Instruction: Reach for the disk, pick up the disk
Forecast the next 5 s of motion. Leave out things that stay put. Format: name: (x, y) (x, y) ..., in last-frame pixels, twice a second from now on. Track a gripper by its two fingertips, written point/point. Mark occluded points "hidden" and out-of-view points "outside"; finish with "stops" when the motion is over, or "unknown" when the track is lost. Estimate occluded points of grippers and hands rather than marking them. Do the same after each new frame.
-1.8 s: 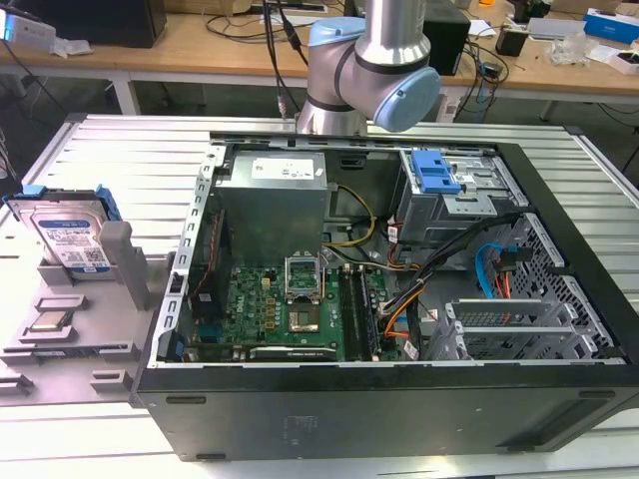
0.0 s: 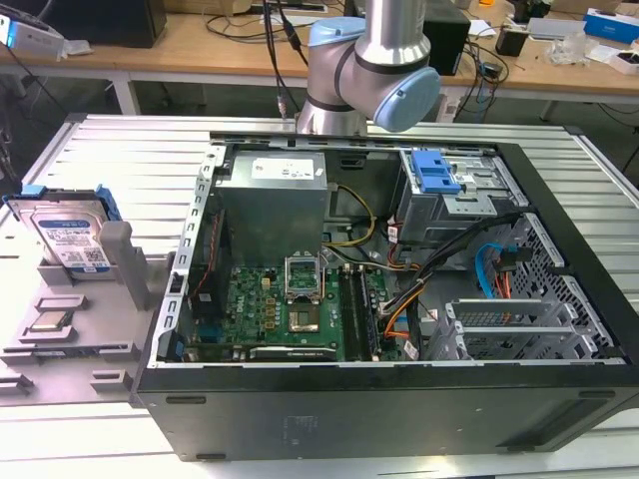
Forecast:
gripper: (17, 205)/(17, 205) (16, 205)/(16, 206) (16, 206)/(16, 206) (15, 207)/(15, 207) (15, 207)/(14, 207) (15, 207)/(14, 207) (17, 204)/(12, 211) (21, 198)/(7, 217) (25, 191)/(8, 214) (30, 182)/(14, 204) (31, 184)/(15, 206)

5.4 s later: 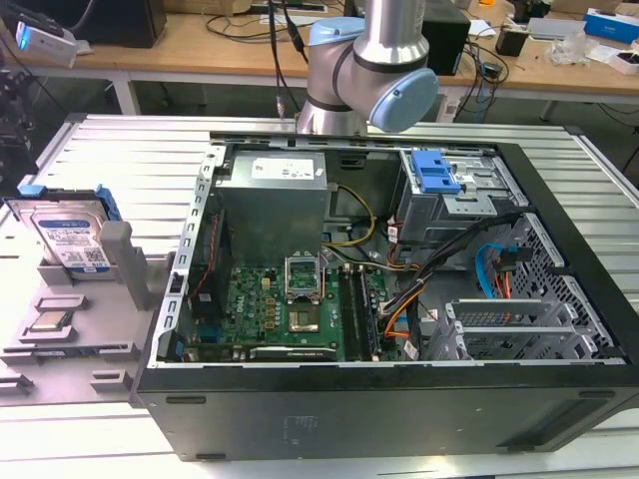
gripper: (33, 186)/(17, 208) (36, 192)/(21, 214) (38, 194)/(23, 216) (44, 196)/(30, 218) (50, 201)/(36, 223) (52, 206)/(39, 228) (54, 208)/(41, 230) (55, 210)/(41, 231) (56, 211)/(43, 233) stops

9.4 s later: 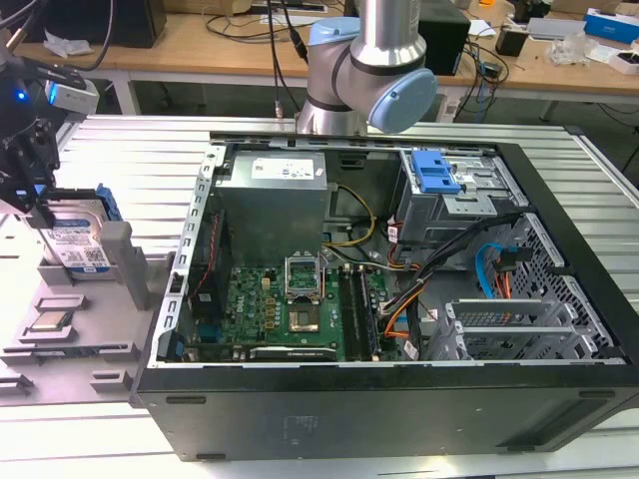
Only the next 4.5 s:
hard disk in blue caddy: (72, 232) (71, 229) (70, 226) (68, 221) (65, 214) (62, 208) (60, 202) (58, 197) (56, 192) (54, 187)
gripper: (60, 221)/(51, 236) (59, 219)/(50, 234) (57, 216)/(48, 231) (55, 211)/(45, 227) (51, 204)/(41, 219) (48, 198)/(38, 213) (44, 191)/(34, 206) (40, 184)/(30, 199) (37, 178)/(26, 193) (34, 172)/(22, 187)

